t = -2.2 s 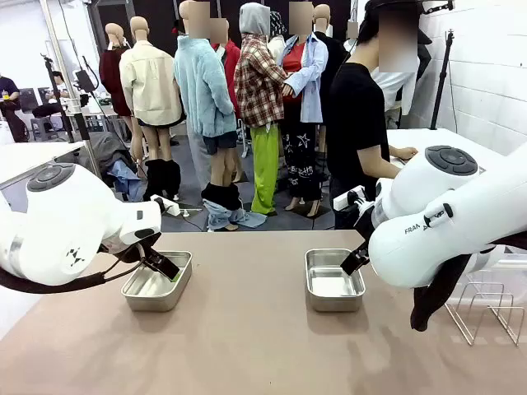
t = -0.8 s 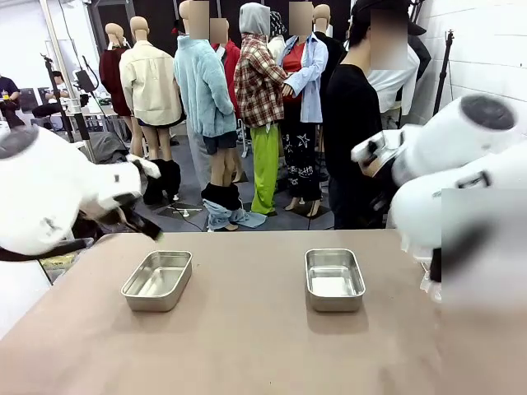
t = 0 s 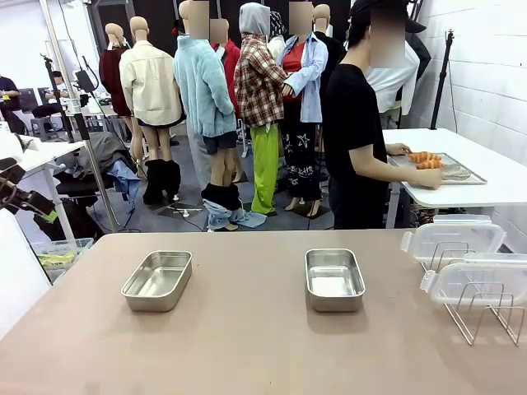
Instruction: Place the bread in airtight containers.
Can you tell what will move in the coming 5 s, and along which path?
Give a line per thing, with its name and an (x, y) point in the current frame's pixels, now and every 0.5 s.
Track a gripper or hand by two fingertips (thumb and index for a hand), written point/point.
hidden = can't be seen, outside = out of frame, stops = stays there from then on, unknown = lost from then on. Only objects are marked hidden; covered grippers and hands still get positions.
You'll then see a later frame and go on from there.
metal baking tray: (436, 169) (431, 157) (417, 162) (395, 165) (352, 165) (309, 170) (283, 184) (269, 197) (261, 205) (261, 206) (267, 207)
golden croissant: (430, 165) (422, 154) (404, 158) (378, 160) (334, 163) (293, 167) (270, 179) (256, 191) (245, 198) (245, 200) (251, 201)
golden croissant: (424, 157) (421, 147) (421, 152) (406, 156) (365, 160) (324, 167) (306, 181) (296, 193) (288, 200) (288, 202) (294, 202)
metal tongs: (445, 174) (438, 162) (408, 165) (371, 165) (319, 166) (273, 166) (243, 178) (224, 188) (214, 195) (214, 197) (219, 197)
hand on the left: (441, 171)/(441, 180) (432, 163)/(428, 170) (399, 168)/(390, 173) (356, 166)/(352, 176) (308, 166)/(301, 171) (259, 165)/(254, 170) (236, 171)/(228, 177) (216, 185)/(207, 191) (202, 193)/(193, 199) (202, 195)/(192, 201) (208, 196)/(197, 201)
hand on the right: (404, 152)/(412, 151) (403, 143)/(411, 142) (413, 146)/(421, 146) (414, 151)/(422, 152) (379, 156)/(386, 157) (348, 165)/(356, 167) (336, 183)/(344, 184) (331, 194)/(340, 193) (324, 199)/(334, 198) (324, 201)/(334, 200) (330, 202)/(340, 200)

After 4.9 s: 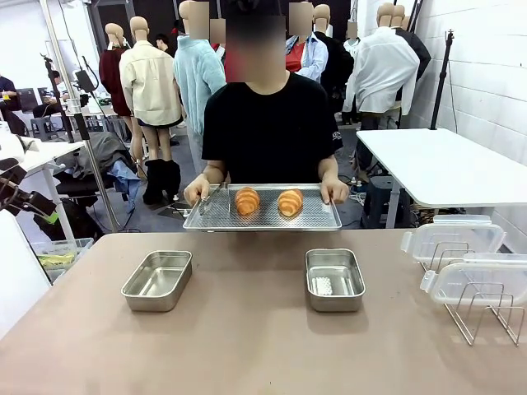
metal baking tray: (263, 207) (282, 207) (293, 201) (293, 200) (291, 198) stops
golden croissant: (247, 201) (265, 200) (275, 196) (275, 194) (273, 193) stops
golden croissant: (290, 202) (309, 202) (318, 196) (318, 195) (315, 194) stops
metal tongs: (215, 197) (234, 197) (245, 192) (245, 191) stops
hand on the left: (204, 196)/(194, 202) (223, 196)/(213, 201) (233, 194)/(222, 198) (233, 192)/(223, 196) (231, 192)/(220, 196) stops
hand on the right: (326, 202)/(336, 200) (345, 202)/(355, 199) (354, 196)/(363, 196) (354, 194)/(363, 195) (351, 193)/(360, 194) stops
robot's left gripper: (53, 220)/(20, 213) (54, 219)/(21, 212) (86, 182)/(51, 174) (83, 223)/(46, 220) (87, 222)/(50, 217) (131, 261)/(97, 258) (135, 268)/(102, 267) (138, 269)/(105, 268) (151, 278)/(119, 278) (154, 282)/(125, 282) (149, 283)/(133, 283)
robot's right gripper: outside outside (522, 106)/(475, 117) (449, 181)/(407, 189) (445, 192)/(402, 197) (391, 243)/(354, 245) (376, 262)/(342, 264) (376, 265)/(342, 268) (373, 279)/(339, 282) (372, 284)/(340, 286) (363, 287)/(348, 288)

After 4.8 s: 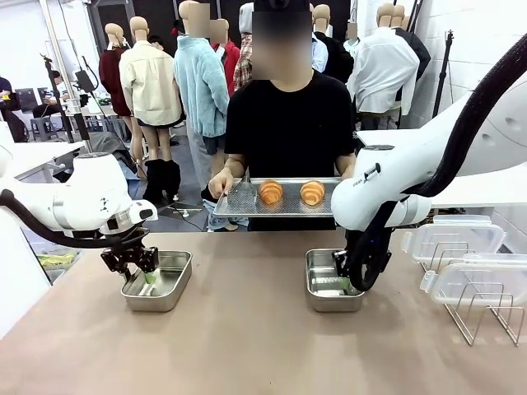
stainless steel container: (157, 281) (156, 281) (155, 281) (155, 281) (154, 269) (152, 249) (152, 238) stops
stainless steel container: (334, 280) (336, 282) (336, 282) (336, 282) (339, 269) (345, 247) (349, 236) stops
metal baking tray: (289, 197) (290, 199) (291, 199) (290, 199) (289, 199) (288, 199) (287, 200) (286, 202) (284, 207) (283, 212) (283, 211)
golden croissant: (271, 192) (272, 194) (273, 194) (272, 194) (271, 193) (270, 193) (270, 195) (269, 198) (268, 204) (266, 209) (265, 208)
golden croissant: (313, 193) (314, 195) (314, 195) (313, 195) (313, 194) (312, 194) (311, 195) (310, 197) (309, 201) (308, 205) (313, 202)
metal tongs: (241, 188) (243, 190) (243, 190) (242, 190) (241, 190) (241, 190) (240, 191) (241, 195) (251, 195) (277, 184) (293, 191)
hand on the left: (227, 191)/(218, 195) (229, 192)/(220, 196) (230, 193)/(221, 197) (229, 192)/(220, 197) (229, 191)/(220, 196) (229, 191)/(220, 196) (232, 185)/(221, 191) (242, 186)/(227, 190) (259, 189)/(243, 195) (276, 173)/(267, 187) (287, 179)/(279, 191)
robot's left gripper: (151, 282)/(130, 282) (144, 284)/(138, 284) (142, 284)/(141, 284) (142, 284)/(141, 284) (142, 283)/(141, 283) (139, 260)/(138, 260) (136, 237)/(135, 237) stops
robot's right gripper: (366, 286)/(345, 287) (357, 287)/(353, 288) (356, 286)/(355, 286) (356, 285)/(355, 286) (356, 285)/(355, 285) (363, 257)/(362, 257) (374, 241)/(373, 241) stops

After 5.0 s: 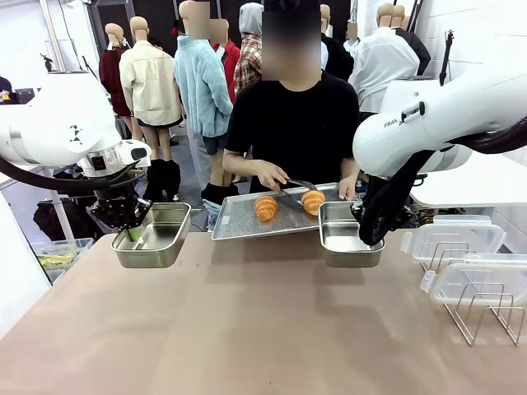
stainless steel container: (351, 234) (351, 234) (351, 234) (351, 234) (351, 234) (351, 234) (351, 234) (351, 234) (349, 240) (346, 262) (339, 273)
metal baking tray: (283, 211) (286, 208) (292, 208) (291, 208) (286, 208) (281, 208) (276, 208) (271, 207) (278, 206) (289, 201) (290, 201)
golden croissant: (265, 208) (268, 205) (274, 205) (274, 205) (269, 205) (264, 205) (260, 205) (256, 204) (262, 201) (270, 197) (271, 197)
golden croissant: (313, 202) (322, 173) (340, 215) (345, 233) (341, 234) (338, 235) (338, 235) (338, 235) (337, 239) (334, 261) (327, 273)
metal tongs: (293, 191) (299, 166) (318, 190) (304, 199) (269, 199) (233, 198) (229, 198) (226, 198) (229, 195) (239, 191) (239, 190)
hand on the left: (287, 179)/(279, 191) (287, 159)/(282, 177) (305, 175)/(295, 192) (295, 184)/(282, 198) (267, 188)/(252, 199) (240, 193)/(222, 200) (236, 192)/(219, 200) (232, 192)/(216, 199) (238, 189)/(221, 196) (247, 184)/(231, 190) (248, 182)/(232, 188)
hand on the right: (342, 197)/(351, 199) (343, 196)/(352, 197) (349, 195)/(358, 197) (349, 196)/(357, 197) (344, 197)/(352, 198) (339, 198)/(348, 199) (335, 197)/(343, 199) (330, 197)/(338, 198) (335, 194)/(343, 196) (343, 192)/(352, 193) (344, 192)/(352, 193)
robot's right gripper: (374, 243)/(372, 242) (374, 243)/(372, 242) (374, 243)/(372, 242) (374, 243)/(372, 242) (374, 243)/(372, 242) (374, 243)/(372, 242) (374, 243)/(372, 242) (374, 243)/(372, 242) (372, 247)/(371, 247) (368, 270)/(366, 270) (360, 283)/(359, 283)

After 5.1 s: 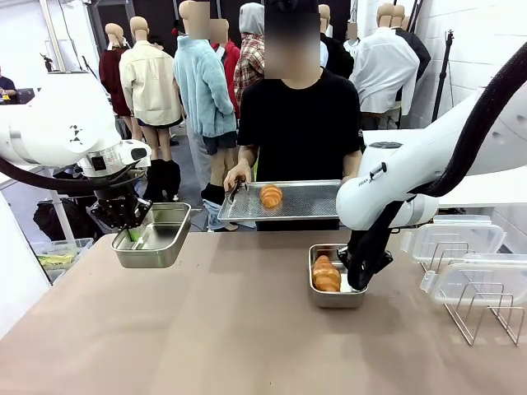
golden croissant: (271, 197) (267, 198) (265, 199) (265, 197) (267, 197) (268, 197) (270, 198) (270, 198) (267, 196) (250, 187) (193, 175)
metal tongs: (240, 189) (231, 192) (227, 192) (230, 187) (240, 178) (251, 176) (258, 181) (257, 181) (255, 179) (240, 172) (193, 160)
hand on the left: (249, 182)/(232, 188) (242, 184)/(226, 189) (240, 183)/(222, 189) (241, 179)/(225, 185) (246, 170)/(231, 179) (253, 167)/(240, 178) (258, 171)/(246, 180) (257, 171)/(245, 180) (254, 170)/(242, 179) (241, 162)/(227, 171) (202, 152)/(184, 157)
robot's right gripper: (359, 283)/(358, 283) (364, 281)/(354, 280) (374, 273)/(346, 270) (379, 258)/(344, 257) (380, 260)/(344, 259) (380, 260)/(344, 259) (390, 227)/(354, 228) (448, 204)/(409, 204) (505, 205)/(464, 205) (511, 207)/(470, 206) (510, 207)/(470, 206)

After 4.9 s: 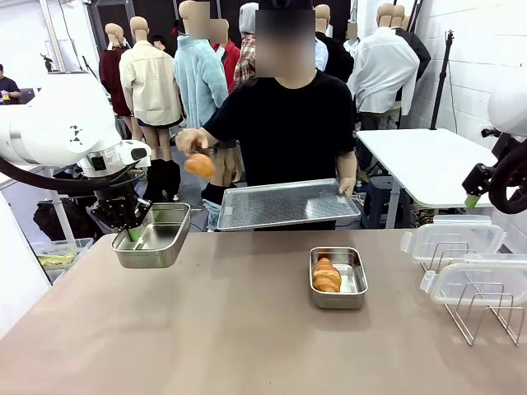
stainless steel container: (152, 235) (152, 235) (152, 235) (152, 235) (152, 235) (153, 237) (156, 242) (159, 250) (162, 263) (165, 273) (166, 275)
metal baking tray: (288, 205) (292, 206) (285, 206) (277, 207) (269, 210) (266, 211) (272, 210) (276, 208) (279, 207) stops
golden croissant: (200, 165) (166, 212) (159, 226) (153, 236) (153, 236) (154, 238) (157, 243) (159, 251) (162, 264) (165, 274) (169, 276)
metal tongs: (198, 154) (174, 184) (199, 178) (219, 177) (219, 193) (221, 202) (227, 200) (233, 199) (239, 197) (241, 197) (245, 193)
hand on the left: (206, 146)/(189, 152) (187, 177)/(167, 175) (205, 171)/(189, 178) (220, 170)/(206, 183) (223, 185)/(209, 194) (227, 193)/(212, 199) (233, 192)/(218, 198) (239, 190)/(223, 196) (244, 187)/(227, 194) (246, 186)/(228, 193) (249, 184)/(232, 191)
hand on the right: (341, 193)/(349, 195) (343, 192)/(352, 194) (338, 195)/(347, 197) (333, 198)/(342, 200) (326, 200)/(335, 202) (324, 201)/(333, 203) (330, 200)/(339, 203) (334, 199)/(344, 202) stops
robot's left gripper: (136, 239)/(135, 239) (136, 239)/(135, 239) (136, 239)/(135, 239) (136, 239)/(135, 239) (136, 239)/(135, 239) (136, 239)/(135, 239) (136, 240)/(135, 240) (146, 258)/(145, 258) (146, 273)/(146, 273) (149, 276)/(148, 277) (153, 278)/(147, 278)

